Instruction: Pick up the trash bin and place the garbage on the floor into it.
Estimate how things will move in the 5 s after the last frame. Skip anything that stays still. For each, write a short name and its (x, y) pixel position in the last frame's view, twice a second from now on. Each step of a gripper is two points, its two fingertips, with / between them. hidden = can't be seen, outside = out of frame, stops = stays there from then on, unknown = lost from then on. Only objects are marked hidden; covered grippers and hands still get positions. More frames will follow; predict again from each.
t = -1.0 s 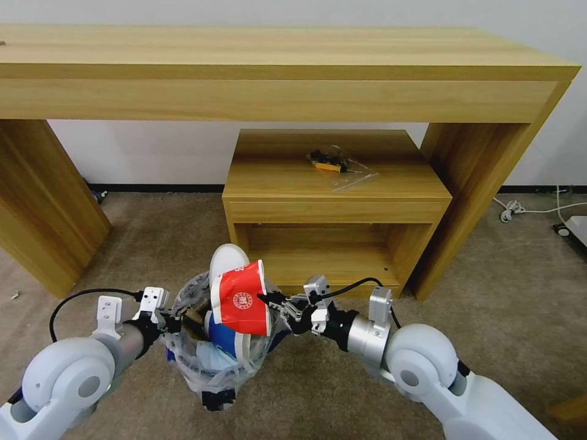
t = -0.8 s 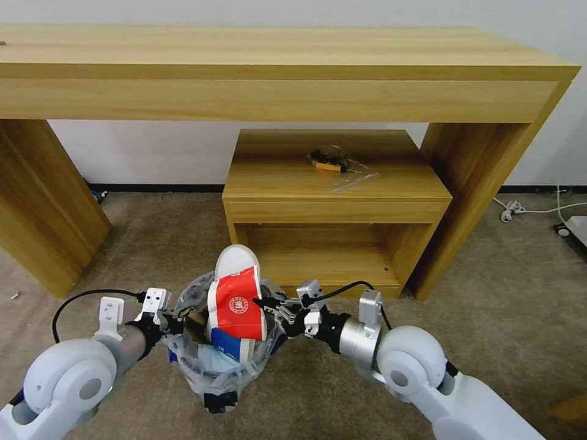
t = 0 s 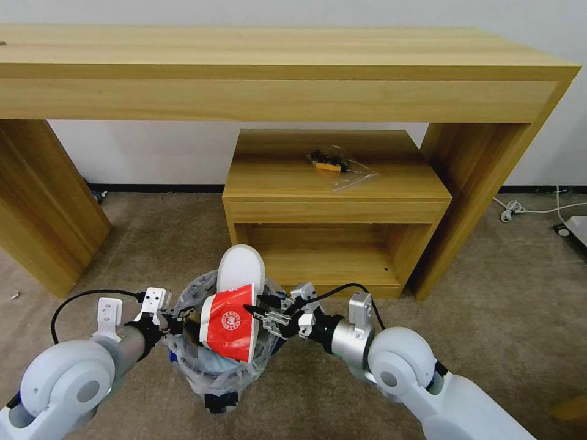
trash bin with plastic liner: (226, 339) (224, 338) (223, 337) (222, 335) (220, 336) (213, 336) (202, 337) (198, 339) stops
red paper cup: (230, 324) (227, 322) (225, 320) (223, 319) (221, 320) (213, 320) (202, 322) (199, 323) (196, 323) (195, 323) (196, 318)
robot's left gripper: (191, 309)/(191, 309) (187, 307)/(188, 307) (186, 309)/(186, 309) (183, 308)/(183, 308) (183, 310)/(183, 310) (171, 314)/(172, 314) (162, 319)/(162, 319) (161, 323)/(161, 323) (160, 328)/(160, 328) (161, 328)/(161, 327) (152, 329)/(167, 326)
robot's right gripper: (261, 297)/(248, 307) (279, 282)/(249, 302) (293, 265)/(260, 286) (336, 239)/(298, 255) (397, 249)/(355, 256) (418, 249)/(374, 252) (438, 269)/(392, 273) (445, 275)/(398, 278) (441, 271)/(395, 274) (437, 270)/(392, 272) (435, 269)/(391, 270)

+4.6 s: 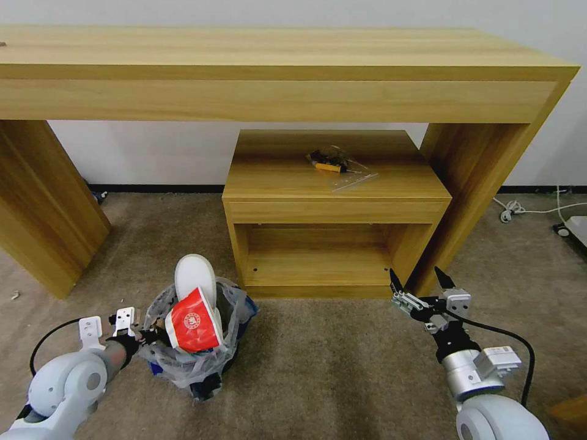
robot's left gripper: (160, 328)/(161, 327) (148, 329)/(168, 325) (133, 328)/(170, 322) (129, 321)/(168, 315) (126, 313)/(166, 307) (114, 309)/(155, 305) (85, 304)/(127, 297) (64, 292)/(112, 283) (98, 311)/(145, 304) (135, 323)/(179, 321) (135, 329)/(180, 327)
robot's right gripper: (437, 269)/(392, 271) (434, 269)/(390, 271) (430, 267)/(386, 268) (428, 265)/(385, 266) (426, 263)/(383, 264) (427, 261)/(384, 262) (426, 259)/(383, 260) (433, 276)/(387, 278) (450, 307)/(398, 308) (469, 312)/(413, 310) (470, 314)/(413, 312)

